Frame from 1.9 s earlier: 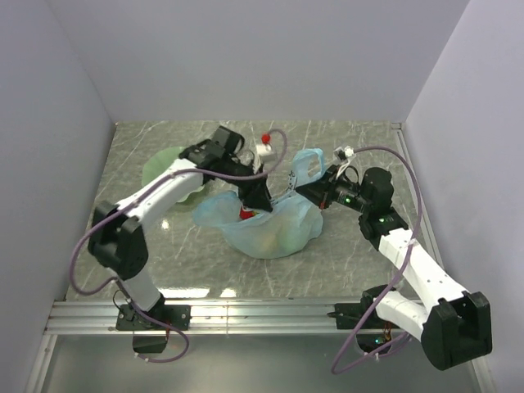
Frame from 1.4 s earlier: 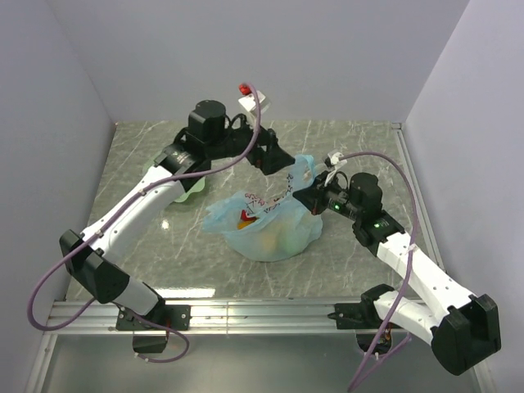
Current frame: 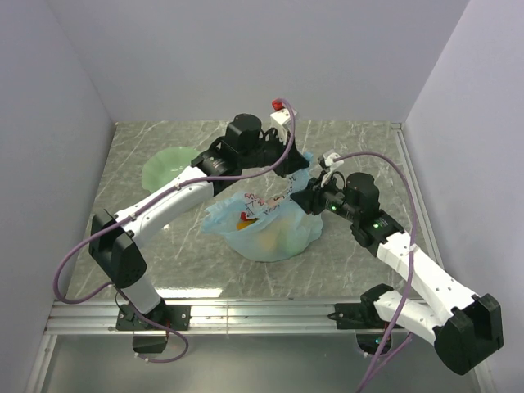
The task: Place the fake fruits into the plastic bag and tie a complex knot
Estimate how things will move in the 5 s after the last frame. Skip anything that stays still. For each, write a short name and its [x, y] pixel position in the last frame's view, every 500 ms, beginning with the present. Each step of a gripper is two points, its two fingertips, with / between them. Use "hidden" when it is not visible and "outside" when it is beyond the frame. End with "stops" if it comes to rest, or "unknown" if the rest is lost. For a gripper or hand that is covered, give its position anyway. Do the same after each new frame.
robot's left gripper: [308, 163]/[308, 163] [306, 172]/[306, 172] [306, 168]/[306, 168] [306, 169]/[306, 169] [286, 154]/[290, 159] [257, 149]/[259, 176] [295, 184]/[288, 212] [292, 202]/[280, 230] [289, 203]/[276, 232] [275, 198]/[275, 198] [258, 176]/[258, 176]
robot's right gripper: [290, 195]/[296, 191] [293, 189]/[307, 170] [280, 183]/[283, 178] [282, 190]/[284, 189] [291, 206]/[291, 206] [289, 210]/[289, 210] [288, 212]/[288, 212] [288, 209]/[288, 209] [287, 208]/[287, 208] [288, 206]/[288, 206] [292, 180]/[307, 169]

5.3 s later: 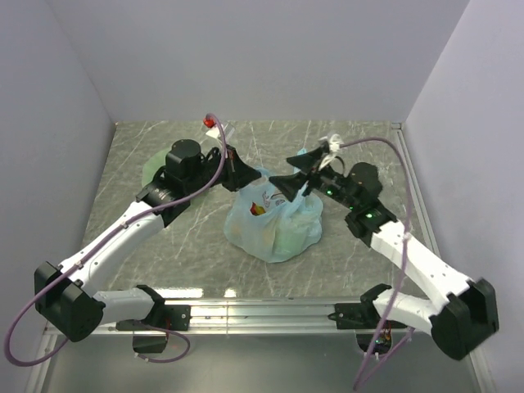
robot's left gripper: [260, 173]/[260, 173] [259, 176]/[259, 176] [255, 170]/[255, 170] [241, 170]/[242, 170] [184, 161]/[205, 167] [223, 197]/[234, 210] [242, 204]/[242, 204] stops
robot's right gripper: [270, 176]/[286, 159] [240, 198]/[250, 178] [232, 204]/[241, 194] [240, 219]/[240, 219] [239, 218]/[239, 218] [239, 219]/[239, 219] [239, 220]/[242, 217] [282, 189]/[296, 179] [299, 196]/[312, 194] [312, 197]/[318, 183] [291, 198]/[293, 185]

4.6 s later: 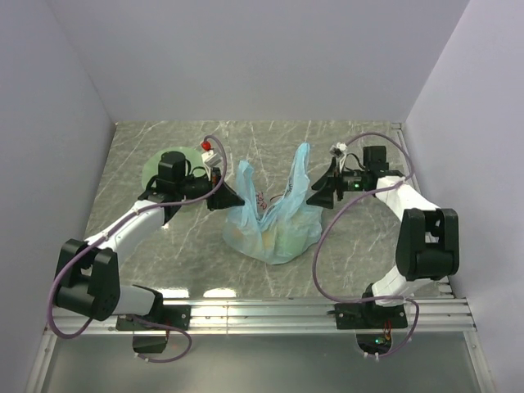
robot's left gripper: [244, 202]/[244, 202] [245, 202]/[245, 202] [250, 203]/[250, 203] [263, 212]/[263, 212] [267, 208]/[267, 208] [275, 208]/[275, 208] [254, 182]/[259, 193] [247, 158]/[256, 161] [266, 174]/[271, 176] [259, 168]/[259, 168] [269, 216]/[269, 216]
robot's right gripper: [306, 201]/[311, 188] [288, 197]/[290, 184] [275, 194]/[277, 191] [271, 206]/[271, 206] [276, 223]/[275, 210] [273, 217]/[273, 213] [272, 214]/[272, 214] [272, 218]/[272, 218] [273, 221]/[273, 221] [273, 215]/[273, 215] [274, 203]/[274, 203]

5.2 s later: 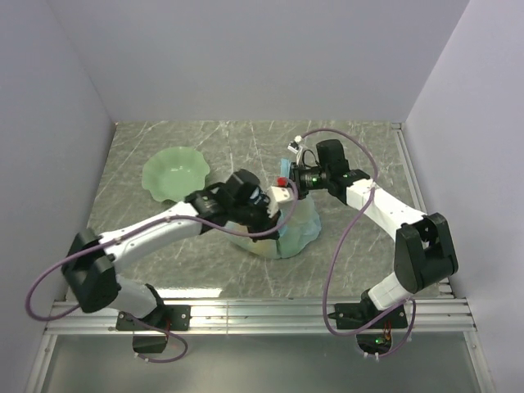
light blue plastic bag: [275, 221] [276, 219] [277, 218] [278, 218] [278, 218] [278, 218] [277, 217] [278, 219] [281, 219] [283, 217] [287, 215]
robot's left gripper: [278, 236]/[278, 236] [260, 211]/[260, 211] [269, 210]/[269, 210] [256, 204]/[261, 207] [242, 198]/[252, 208] [243, 201]/[247, 206] [241, 199]/[245, 206] [257, 223]/[257, 223] [278, 207]/[278, 207] [286, 198]/[286, 198] [288, 197]/[288, 197]
robot's right gripper: [271, 198]/[271, 198] [276, 202]/[276, 202] [274, 201]/[274, 201] [276, 201]/[276, 201] [276, 202]/[276, 202] [276, 202]/[276, 202] [276, 203]/[276, 203] [276, 204]/[276, 204] [275, 204]/[275, 204] [274, 204]/[274, 204] [303, 207]/[312, 203]

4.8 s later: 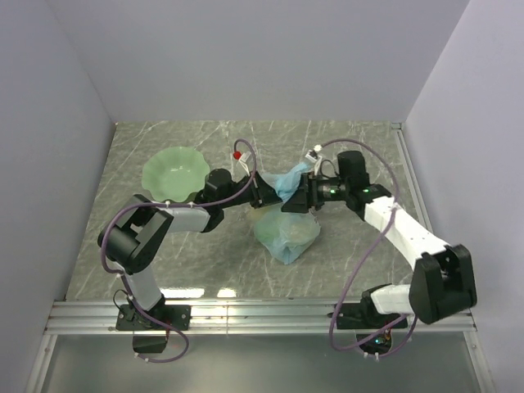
light blue plastic bag: [285, 216] [287, 214] [285, 216] [281, 220] [278, 223] [278, 224] stops
robot's left gripper: [287, 197]/[287, 197] [288, 198]/[288, 198] [288, 200]/[288, 200] [295, 199]/[295, 199] [296, 201]/[296, 201] [300, 196]/[300, 196] [297, 206]/[297, 206] [301, 212]/[301, 212] [301, 214]/[301, 214] [302, 213]/[302, 213] [305, 209]/[305, 209]
robot's right gripper: [281, 208]/[289, 205] [315, 196]/[317, 196] [292, 200]/[300, 199] [275, 209]/[285, 209] [272, 211]/[281, 211] [270, 218]/[278, 217] [289, 211]/[297, 208] [282, 208]/[289, 208] [272, 209]/[280, 210] [292, 211]/[302, 210] [304, 213]/[309, 212]

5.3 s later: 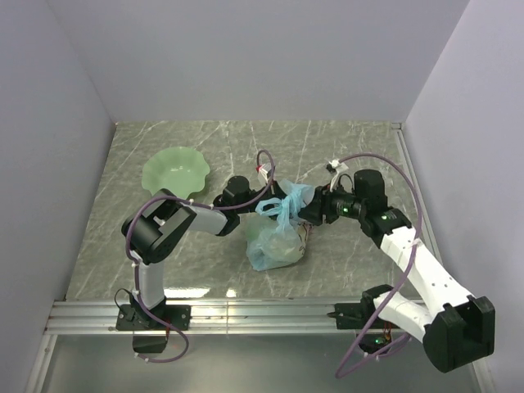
robot's left gripper: [306, 210]/[306, 210] [306, 209]/[306, 209] [306, 207]/[306, 207] [306, 206]/[306, 206] [303, 206]/[303, 204] [304, 208]/[304, 208] [304, 212]/[304, 212] [298, 204]/[298, 204] [245, 167]/[254, 168] [261, 205]/[267, 220] [254, 208]/[254, 208]
robot's right gripper: [299, 213]/[308, 208] [300, 215]/[309, 210] [297, 214]/[304, 211] [302, 213]/[302, 213] [304, 215]/[304, 215] [300, 221]/[307, 216] [298, 216]/[305, 211] [303, 216]/[303, 216] [303, 213]/[303, 213] [301, 214]/[301, 214] [305, 220]/[305, 220]

